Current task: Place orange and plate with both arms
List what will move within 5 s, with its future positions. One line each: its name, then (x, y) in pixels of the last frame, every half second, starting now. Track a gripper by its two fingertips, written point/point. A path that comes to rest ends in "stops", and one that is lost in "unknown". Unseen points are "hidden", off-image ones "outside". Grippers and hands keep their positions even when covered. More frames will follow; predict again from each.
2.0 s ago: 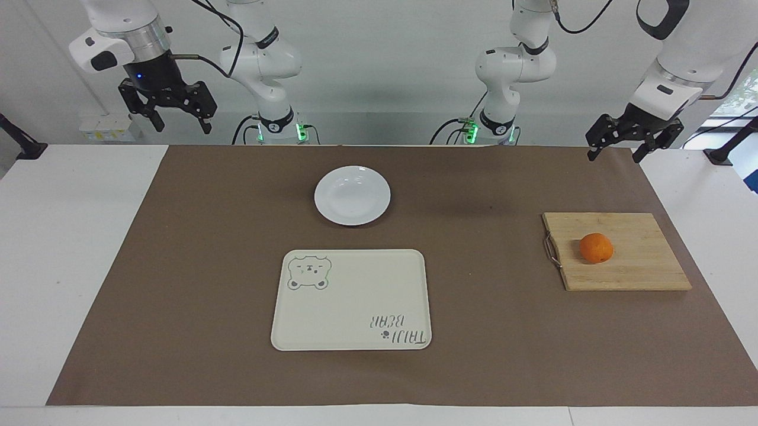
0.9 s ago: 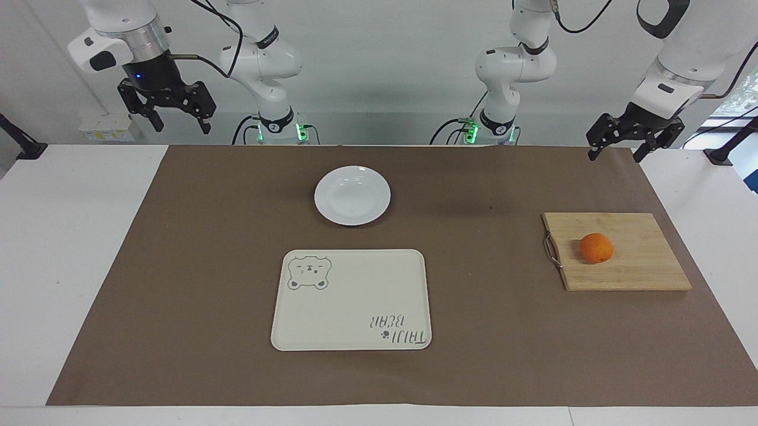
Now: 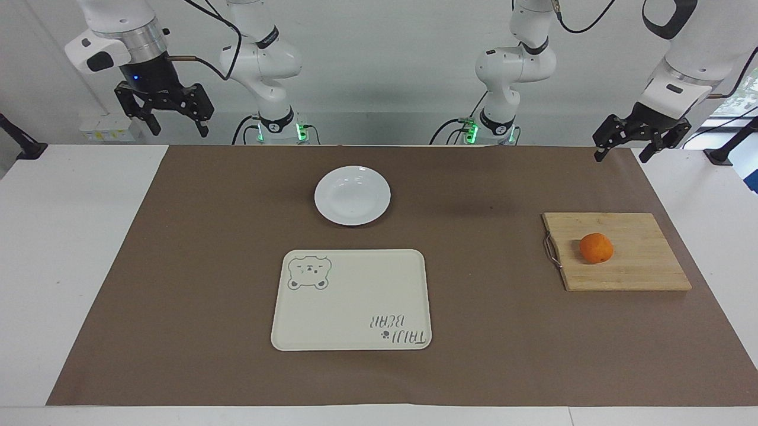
orange: (596, 247) (596, 247) (596, 247) (596, 247) (596, 247) (595, 246) (600, 246) (598, 245) (593, 246) (582, 248) (490, 222)
robot's left gripper: (601, 158)/(643, 159) (600, 166)/(642, 166) (597, 191)/(637, 190) (596, 230)/(633, 228) (581, 253)/(613, 251) (580, 253)/(612, 251) (585, 248)/(617, 248) (583, 248)/(611, 248) (580, 254)/(610, 254) (515, 235)/(548, 240) (419, 205)/(449, 214)

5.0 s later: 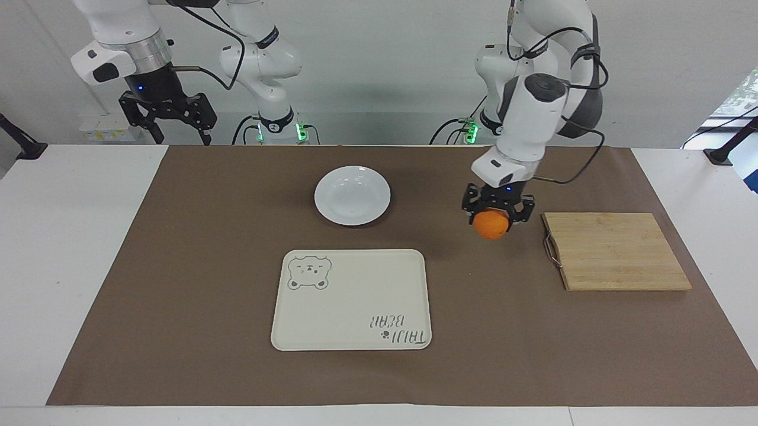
orange: (490, 222) (380, 186) (364, 183) (351, 193) (350, 195) (347, 194) (346, 194) (346, 194) (346, 194) (346, 195) (352, 202)
robot's left gripper: (420, 205)/(450, 215) (366, 183)/(391, 196) (341, 183)/(364, 196) (336, 187)/(361, 201) (345, 196)/(372, 210) (405, 224)/(438, 233) (421, 232)/(454, 239) (428, 234)/(462, 241) (446, 236)/(483, 242) (452, 234)/(490, 240) (455, 231)/(493, 238)
robot's right gripper: (161, 140)/(206, 142) (161, 141)/(206, 142) (167, 143)/(210, 144) (168, 148)/(211, 150) (203, 158)/(242, 156) (248, 170)/(281, 164) (286, 183)/(316, 177) (295, 186)/(321, 179) (306, 194)/(329, 188) (317, 199)/(339, 191) (320, 200)/(338, 193)

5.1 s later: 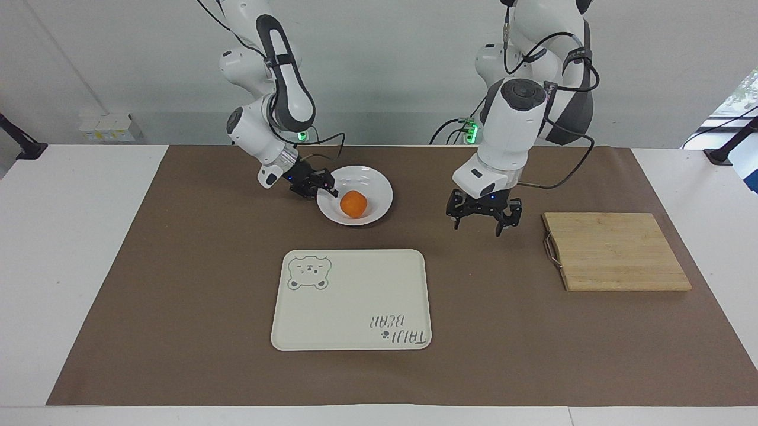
orange: (353, 204) (369, 207) (379, 208) (390, 206) (387, 221) (366, 262) (380, 281) (378, 281) (375, 282) stops
white plate: (354, 195) (361, 196) (367, 198) (373, 202) (369, 217) (345, 260) (361, 280) (359, 279) (356, 281) stops
robot's left gripper: (458, 228)/(496, 234) (479, 192)/(519, 198) (525, 175)/(567, 179) (535, 175)/(577, 180) (540, 175)/(581, 179) (549, 170)/(590, 173) (564, 170)/(607, 174) (568, 170)/(611, 174) (574, 168)/(617, 172) stops
robot's right gripper: (322, 200)/(336, 195) (330, 199)/(333, 198) (337, 197)/(339, 196) (343, 202)/(345, 201) (339, 209)/(341, 208) (311, 253)/(313, 252) (326, 278)/(328, 277) (324, 277)/(326, 276) (321, 281)/(323, 280) (295, 289)/(317, 279) (244, 281)/(276, 273)

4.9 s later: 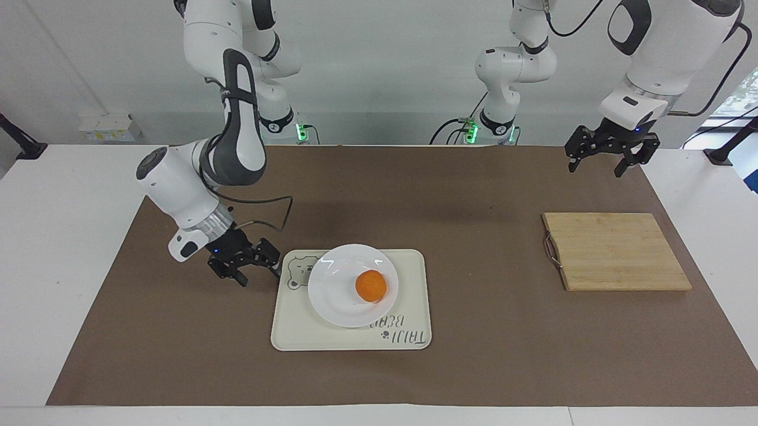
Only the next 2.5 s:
robot's right gripper: (251, 286)/(282, 277) (222, 236)/(258, 234) (194, 171)/(234, 169) (186, 151)/(228, 149) (176, 149)/(218, 148) (180, 149)/(223, 148)

